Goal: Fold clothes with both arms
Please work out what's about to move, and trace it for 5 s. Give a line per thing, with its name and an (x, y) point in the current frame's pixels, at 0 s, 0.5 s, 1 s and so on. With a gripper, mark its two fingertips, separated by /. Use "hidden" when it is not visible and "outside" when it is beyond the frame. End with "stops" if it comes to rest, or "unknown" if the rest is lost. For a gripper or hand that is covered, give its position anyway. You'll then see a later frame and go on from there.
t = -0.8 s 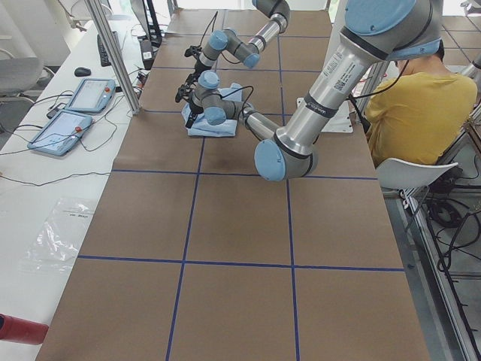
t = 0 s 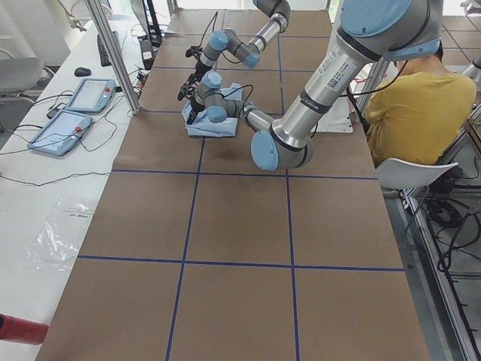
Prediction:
robot's left gripper: (188, 123)/(193, 114) (191, 119)/(192, 119) (186, 119)/(186, 119) (179, 122)/(179, 122) (178, 120)/(180, 114) (175, 126)/(185, 113) (168, 144)/(184, 133) (167, 190)/(184, 175) (173, 229)/(187, 208) (198, 237)/(207, 213) (218, 256)/(226, 231)
robot's right gripper: (189, 89)/(198, 83) (189, 89)/(198, 83) (189, 89)/(198, 83) (189, 89)/(199, 83) (189, 88)/(198, 82) (191, 75)/(198, 68) (203, 39)/(205, 32) (222, 9)/(221, 2) (244, 5)/outside (243, 6)/outside (244, 9)/(244, 3)

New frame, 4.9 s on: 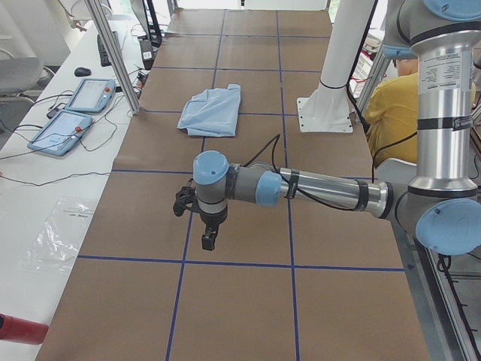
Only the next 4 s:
robot's left gripper: (215, 253)/(223, 228) (217, 249)/(225, 223) (217, 249)/(225, 223) (219, 251)/(227, 225) (220, 252)/(228, 226) (223, 255)/(230, 228) (226, 258)/(232, 232) stops

